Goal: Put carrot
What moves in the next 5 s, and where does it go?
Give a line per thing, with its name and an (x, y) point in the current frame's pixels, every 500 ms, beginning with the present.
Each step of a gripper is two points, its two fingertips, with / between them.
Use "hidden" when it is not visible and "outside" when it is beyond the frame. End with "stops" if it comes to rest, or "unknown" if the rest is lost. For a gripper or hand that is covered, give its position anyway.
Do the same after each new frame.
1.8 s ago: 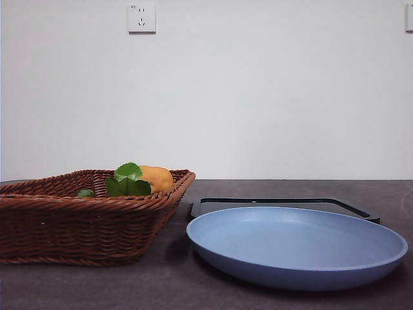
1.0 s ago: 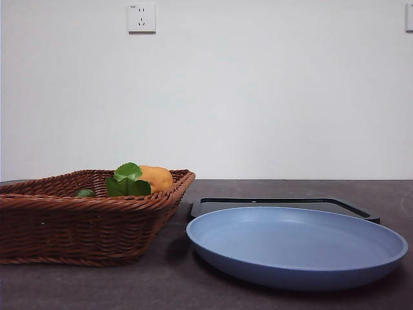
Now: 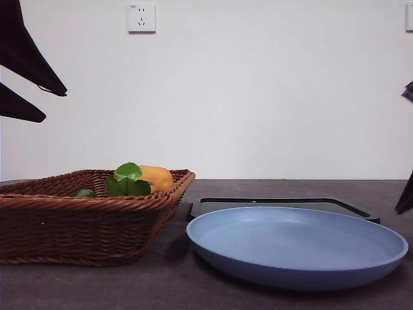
blue plate: (297, 246) (299, 225) (302, 175) (303, 147) (303, 145) (304, 146) (305, 157) (307, 175) (287, 155) (280, 173) (282, 199)
carrot with green leaves: (127, 192) (127, 192) (127, 192) (122, 193) (114, 122) (157, 56) (259, 95) (332, 161) (307, 140) (292, 160) (289, 190)
left gripper: (66, 94)/(45, 118) (79, 73)/(53, 112) (111, 106)/(72, 135) (137, 178)/(93, 190) (145, 124)/(101, 134) (196, 47)/(152, 60) (292, 77)/(250, 95) (303, 106)/(263, 128) outside outside outside
right gripper: (396, 211)/(412, 249) (383, 224)/(394, 242) (380, 190)/(388, 200) (381, 164)/(389, 173) (381, 161)/(389, 171) (383, 163)/(390, 173) (386, 172)/(394, 181) (391, 184)/(399, 194) (357, 154)/(364, 161) (337, 168)/(344, 172) (332, 183)/(346, 188)

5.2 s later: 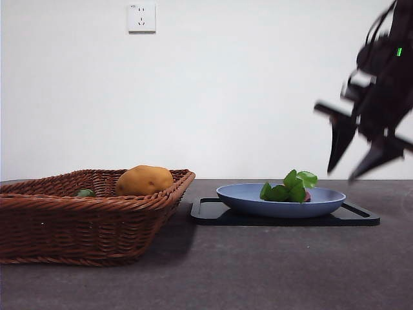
left gripper: outside outside (12, 17)/(10, 22) (1, 55)/(1, 60) (2, 54)/(1, 59) outside outside outside outside outside outside
right gripper: (328, 173)/(349, 180) (354, 53)/(361, 56) outside (365, 50)/(368, 57) (365, 46)/(368, 52) (365, 46)/(368, 52) (365, 46)/(368, 52) (365, 46)/(368, 52) (365, 46)/(369, 52) (367, 46)/(370, 52) outside

